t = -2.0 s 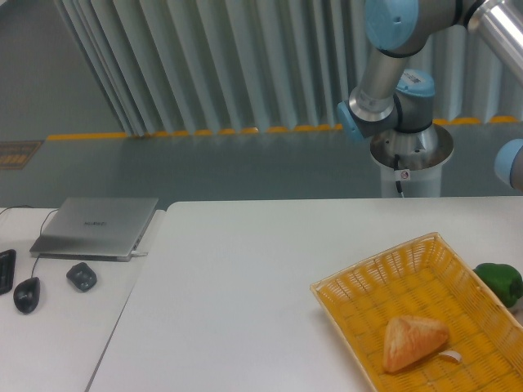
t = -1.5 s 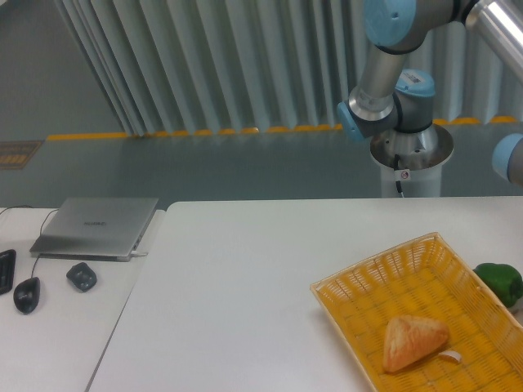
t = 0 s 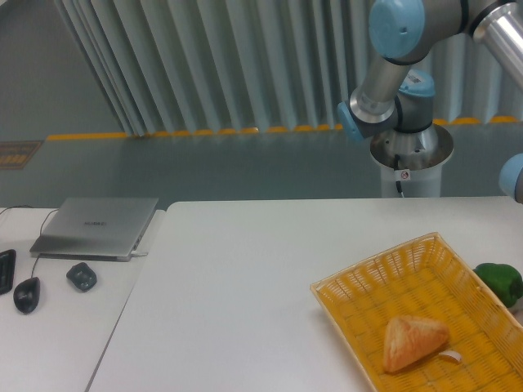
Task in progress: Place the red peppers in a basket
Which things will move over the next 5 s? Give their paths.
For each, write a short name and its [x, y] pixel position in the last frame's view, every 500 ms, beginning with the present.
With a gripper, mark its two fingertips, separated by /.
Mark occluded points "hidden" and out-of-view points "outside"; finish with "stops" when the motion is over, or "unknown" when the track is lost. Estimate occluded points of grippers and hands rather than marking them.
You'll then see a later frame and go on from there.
red bell pepper: hidden hidden hidden hidden hidden hidden hidden hidden hidden [512, 274] [443, 275]
gripper: outside outside outside outside outside outside outside outside outside outside [455, 282]/[452, 275]

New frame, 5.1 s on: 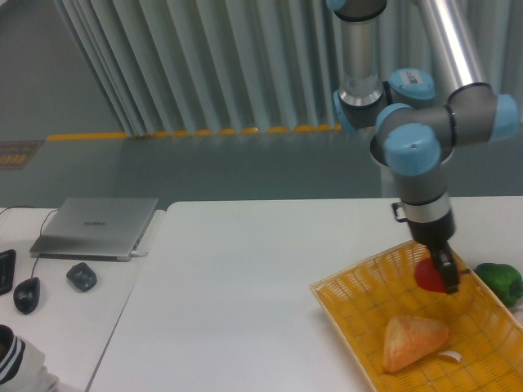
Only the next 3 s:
red bell pepper: [435, 275] [422, 289] [413, 297] [411, 293] stops
gripper: [443, 282]/[440, 276] [413, 287]/[405, 277] [422, 294]/[400, 267] [455, 289]/[430, 263] [513, 287]/[489, 254] outside outside

